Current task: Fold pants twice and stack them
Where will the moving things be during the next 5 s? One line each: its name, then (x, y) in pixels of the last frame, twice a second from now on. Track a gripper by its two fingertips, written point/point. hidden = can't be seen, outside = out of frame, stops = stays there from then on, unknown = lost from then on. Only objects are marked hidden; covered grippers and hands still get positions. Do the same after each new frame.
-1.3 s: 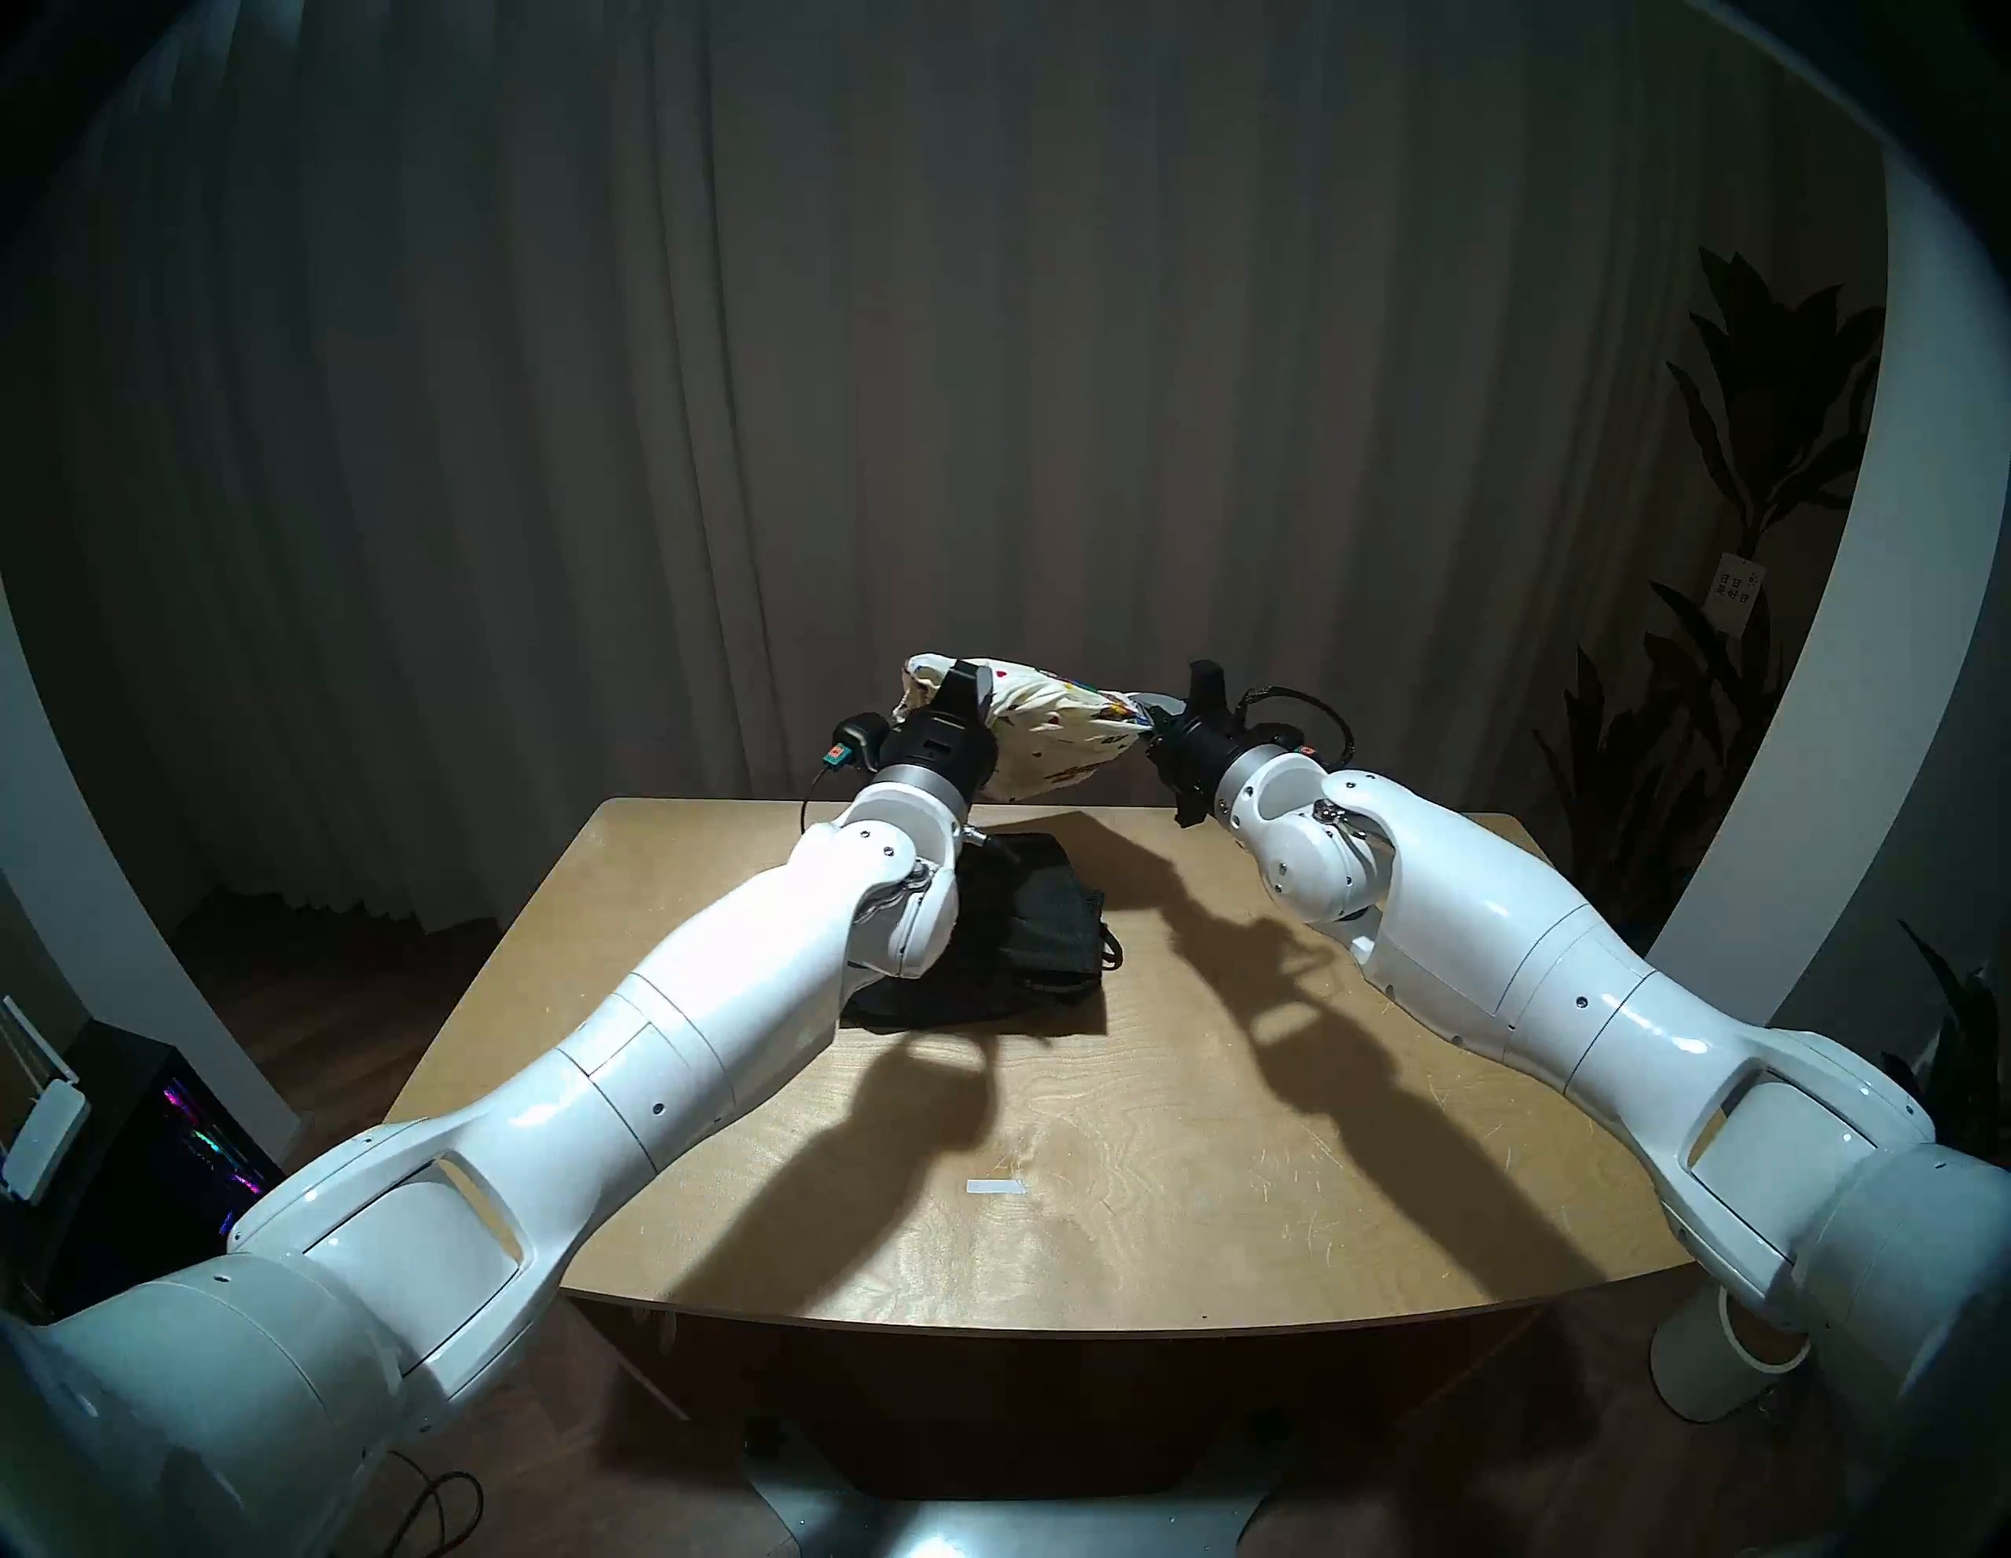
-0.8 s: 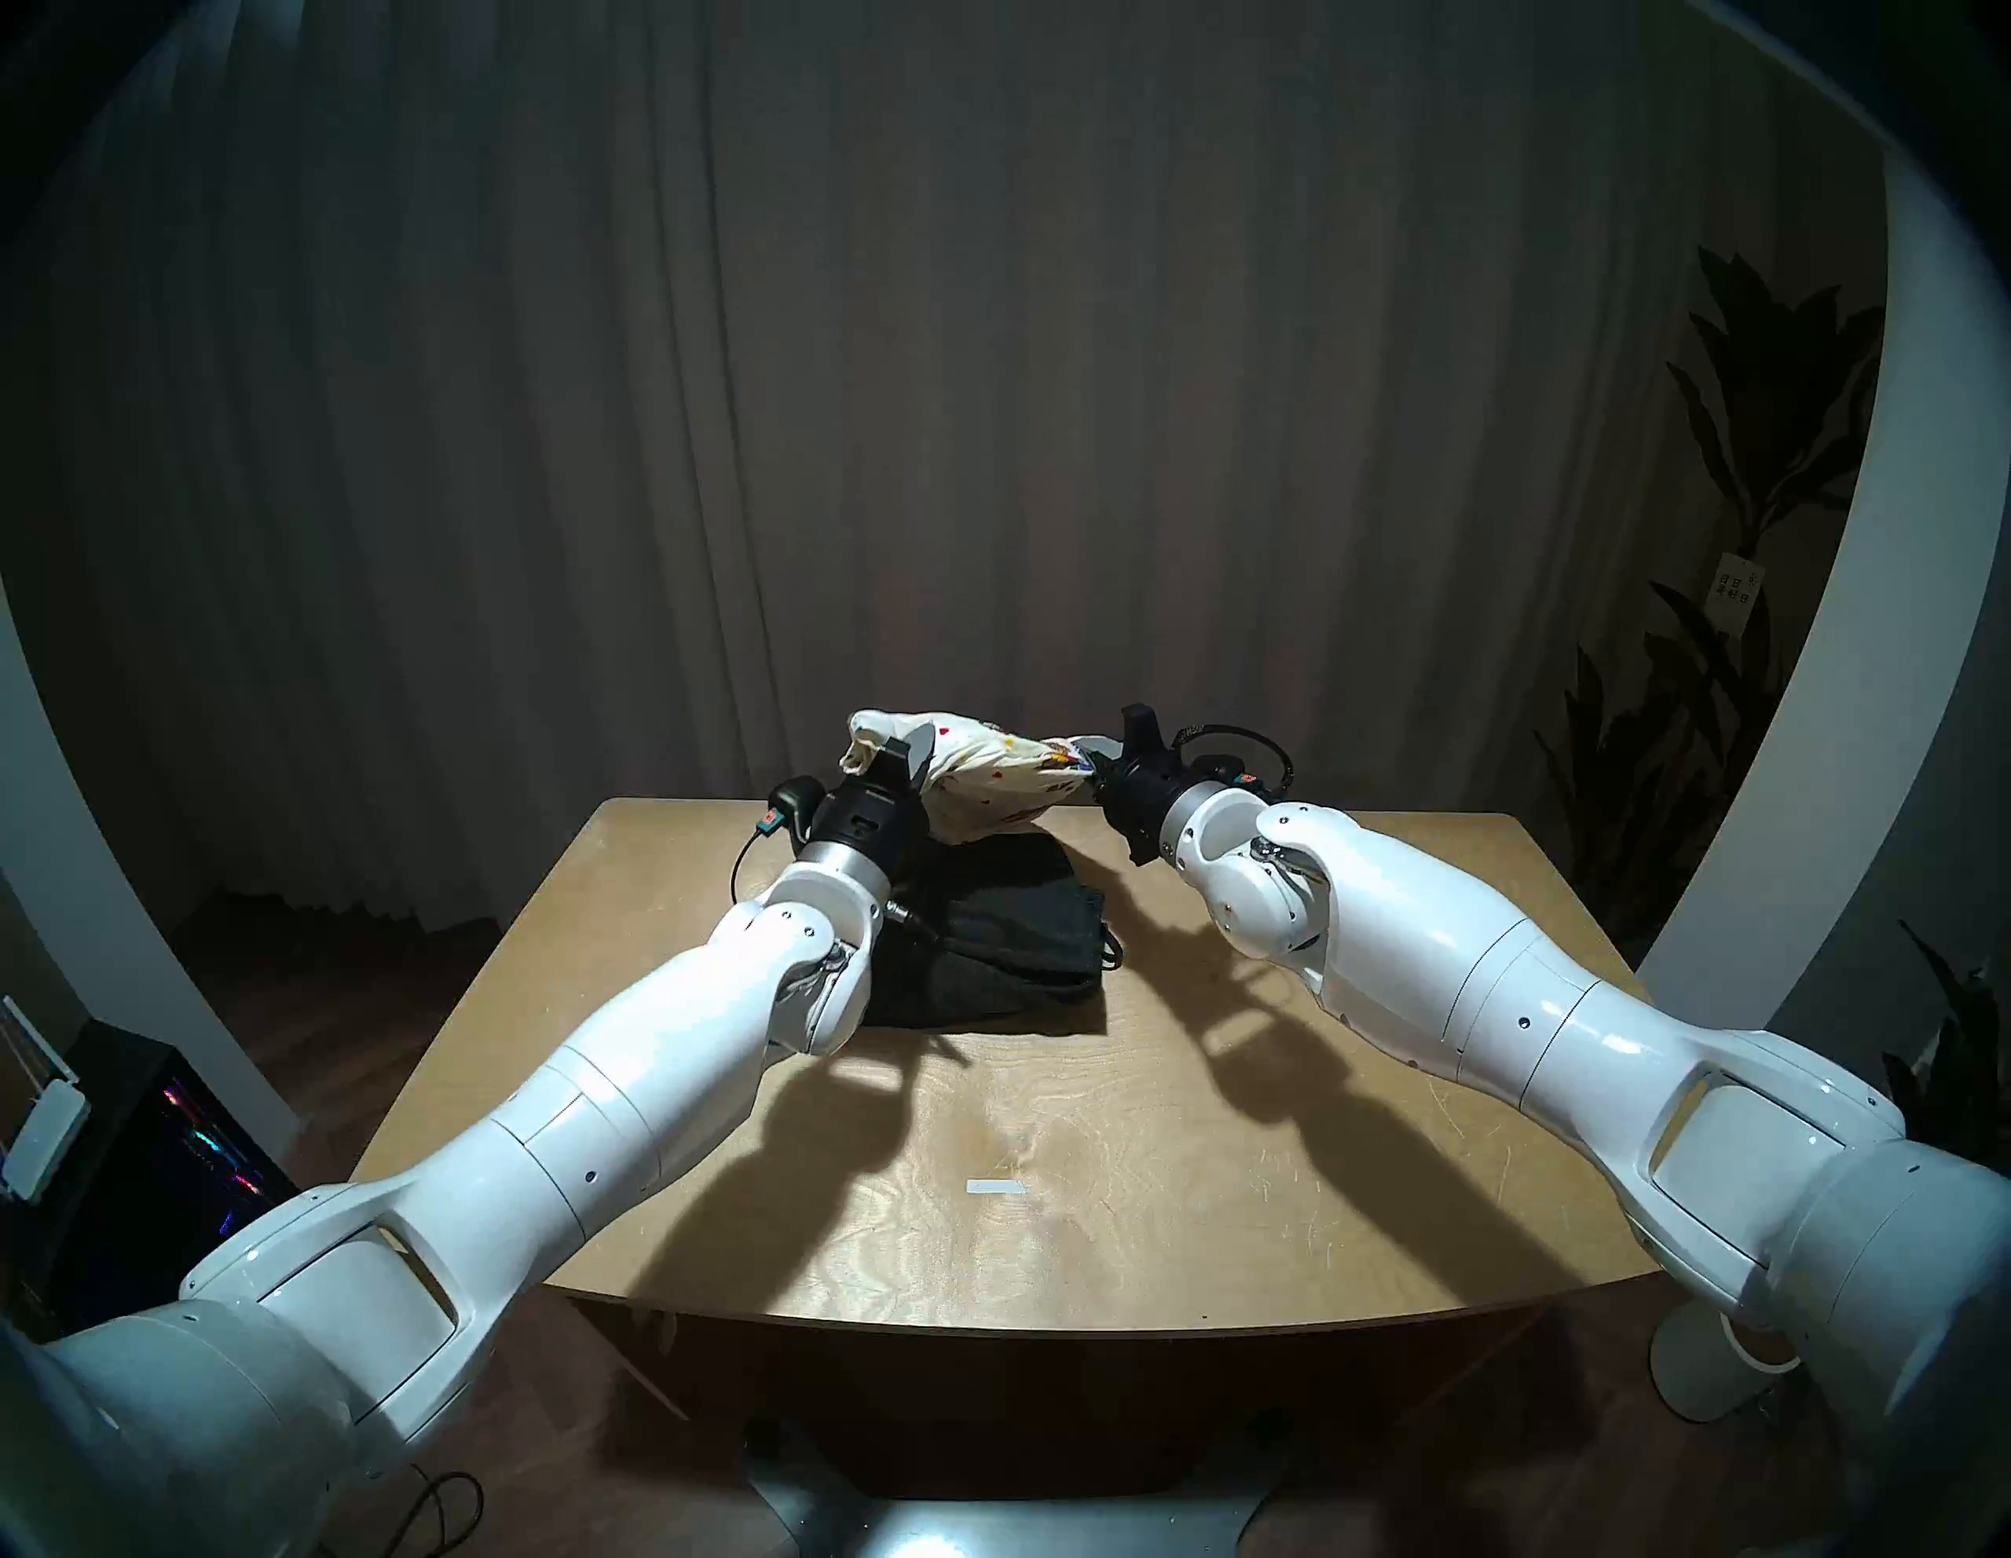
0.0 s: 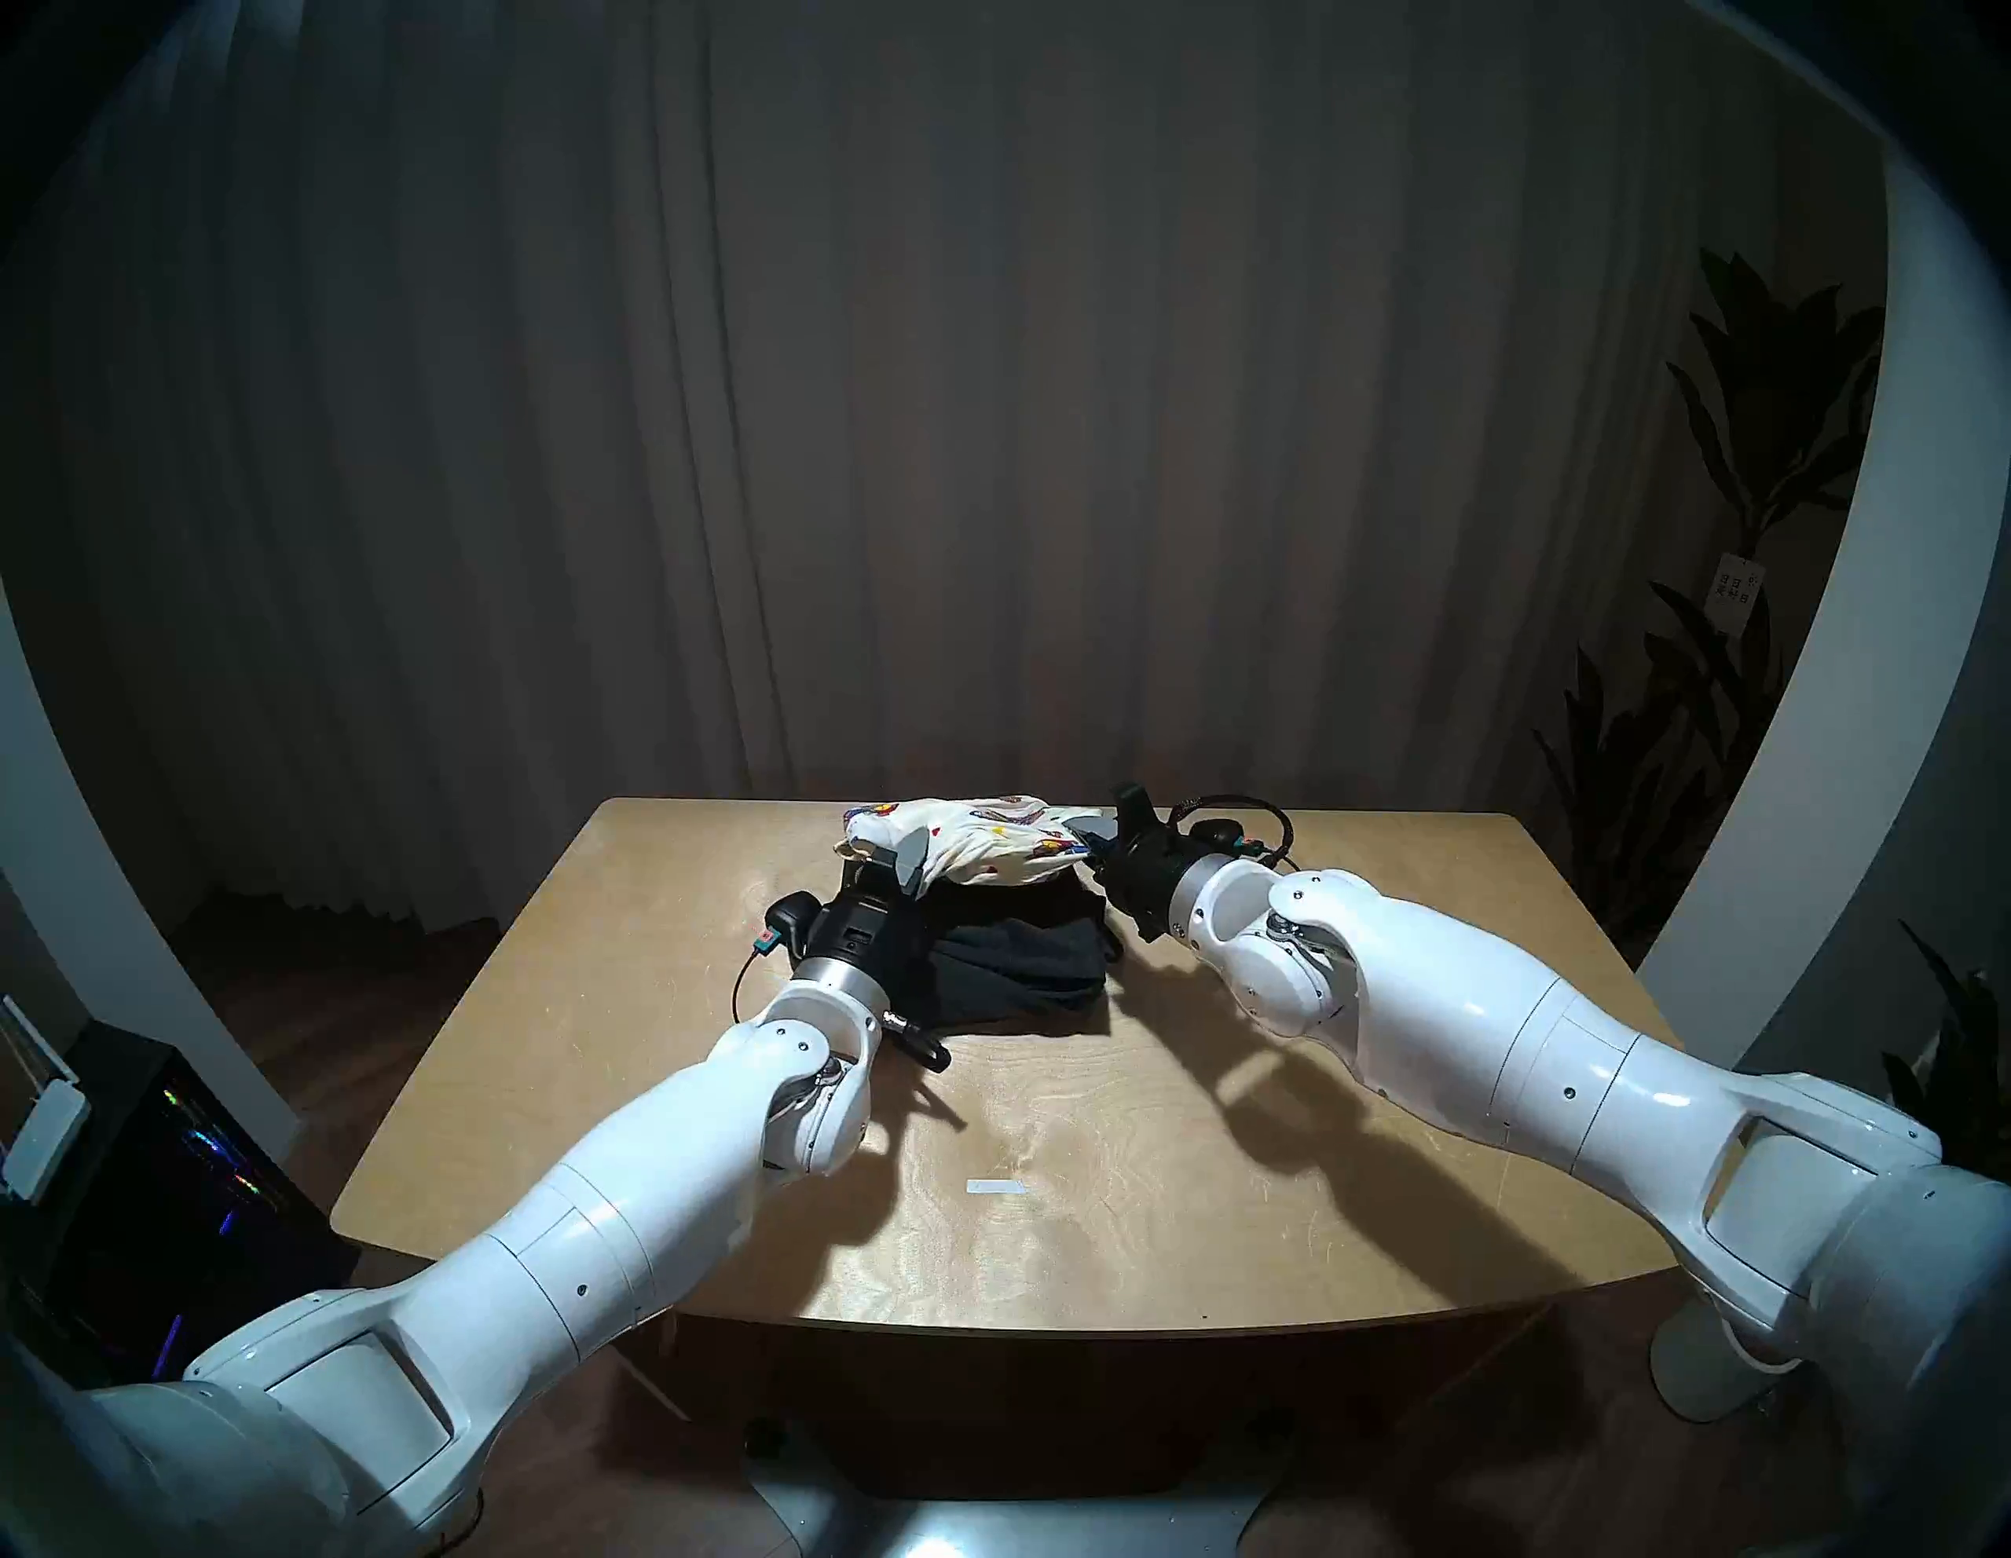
white cartoon print pants: (974, 842) (975, 862) (976, 882) (977, 901) stops
robot's left gripper: (928, 836)/(928, 833) (934, 861)/(934, 858) (918, 910)/(918, 906) (905, 954)/(912, 899) (868, 960)/(872, 883) (784, 945)/(785, 865) (768, 874)/(801, 813) (756, 819)/(814, 783) (753, 779)/(822, 763) (766, 783)/(839, 774) (748, 798)/(824, 790)
robot's right gripper: (1062, 824)/(1061, 822) (1058, 854)/(1058, 851) (1065, 897)/(1065, 895) (1092, 944)/(1070, 884) (1112, 954)/(1086, 881) (1221, 939)/(1190, 872) (1338, 857)/(1294, 807) (1353, 797)/(1301, 763) (1337, 774)/(1279, 755) (1316, 768)/(1253, 764) (1326, 748)/(1258, 749)

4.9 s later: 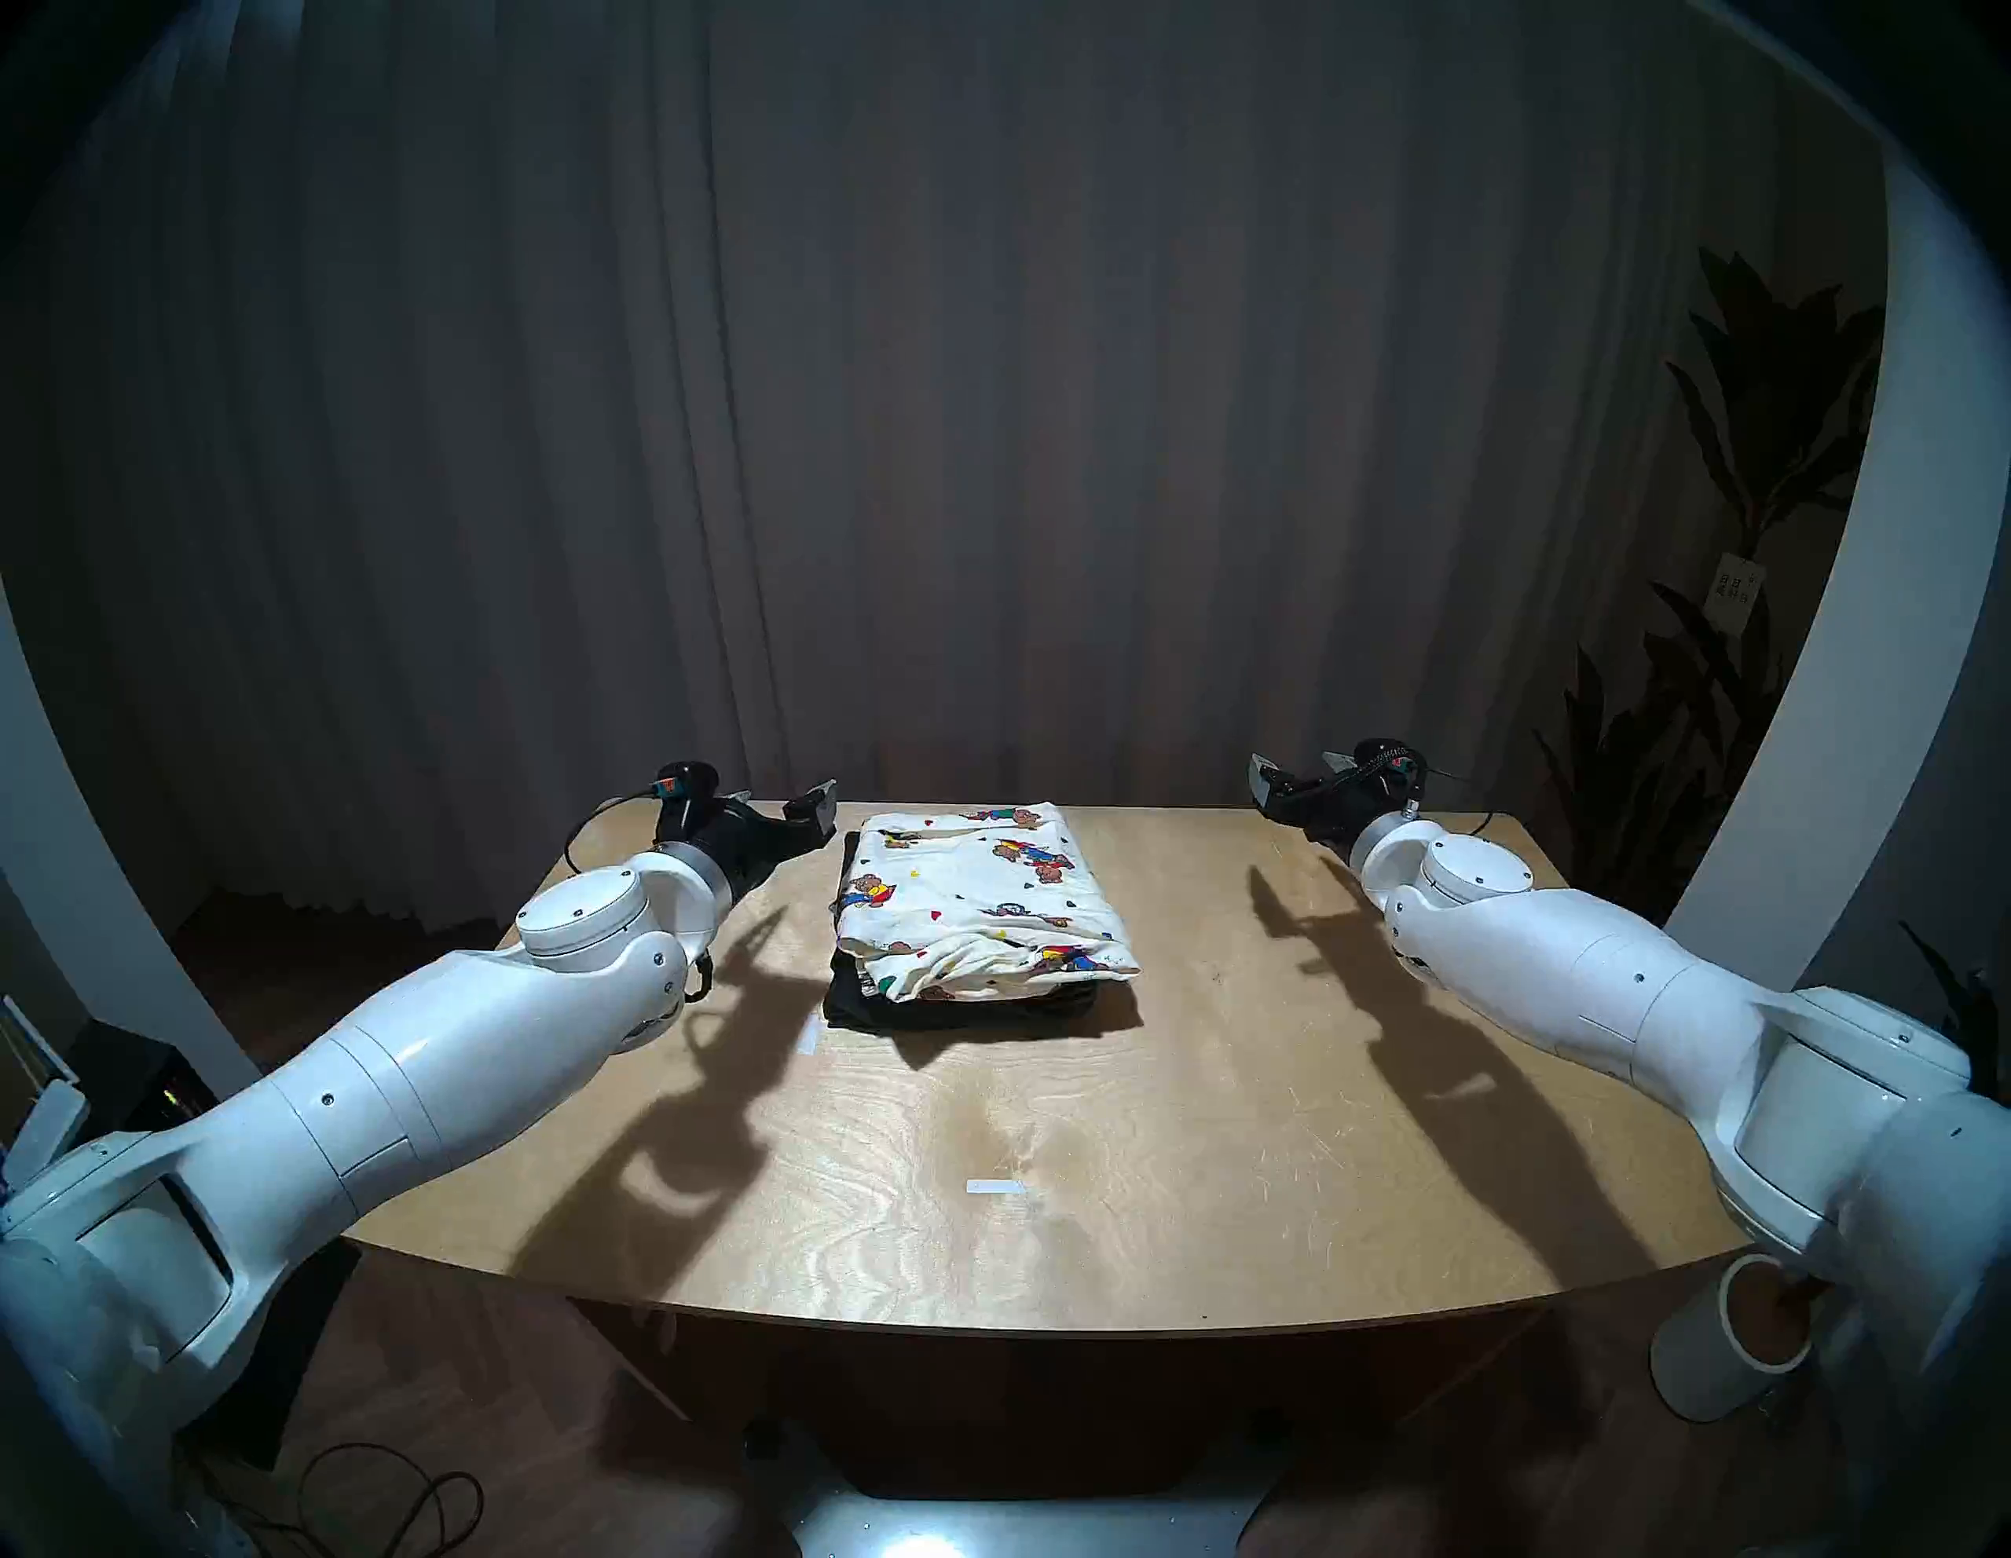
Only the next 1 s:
robot's left gripper: (754, 795)/(829, 788) (738, 788)/(817, 780) (699, 785)/(781, 784)

